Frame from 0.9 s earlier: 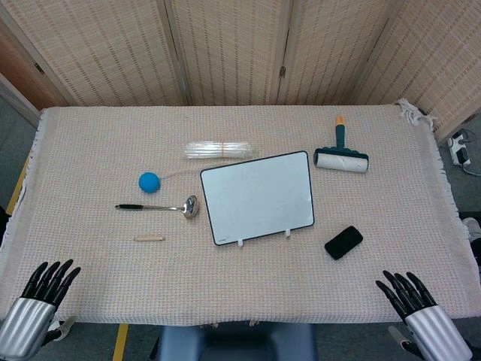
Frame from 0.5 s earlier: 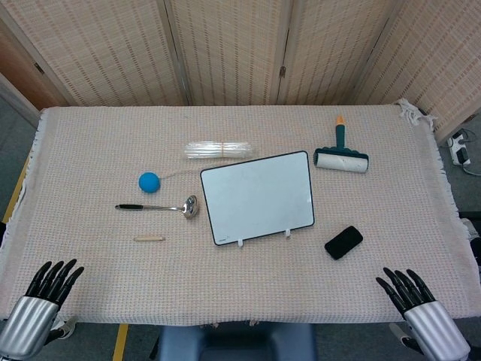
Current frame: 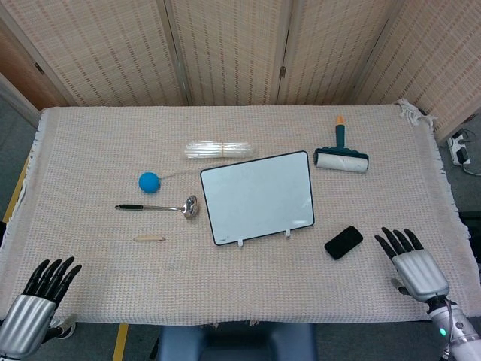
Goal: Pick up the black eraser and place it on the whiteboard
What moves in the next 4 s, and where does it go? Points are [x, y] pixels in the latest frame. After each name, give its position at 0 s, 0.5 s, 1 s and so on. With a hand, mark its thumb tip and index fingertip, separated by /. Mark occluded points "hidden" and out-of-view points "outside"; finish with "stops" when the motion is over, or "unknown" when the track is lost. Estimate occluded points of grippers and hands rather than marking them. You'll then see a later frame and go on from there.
black eraser: [343, 242] [343, 242] [344, 243] [342, 242] [325, 230] [292, 216] [271, 205] [270, 201] [271, 201]
left robot hand: [75, 314]/[80, 265] [73, 309]/[76, 259] [74, 309]/[78, 260] [75, 311]/[79, 261] [74, 312]/[79, 262] [71, 313]/[73, 263] [69, 314]/[69, 263] [69, 314]/[70, 263] [72, 313]/[74, 262]
right robot hand: [392, 279]/[375, 235] [362, 255]/[345, 224] [353, 252]/[338, 227] [349, 248]/[338, 225] [332, 238]/[323, 213] [298, 224]/[287, 203] [276, 214]/[265, 194] [275, 216]/[261, 184] [318, 247]/[305, 207]

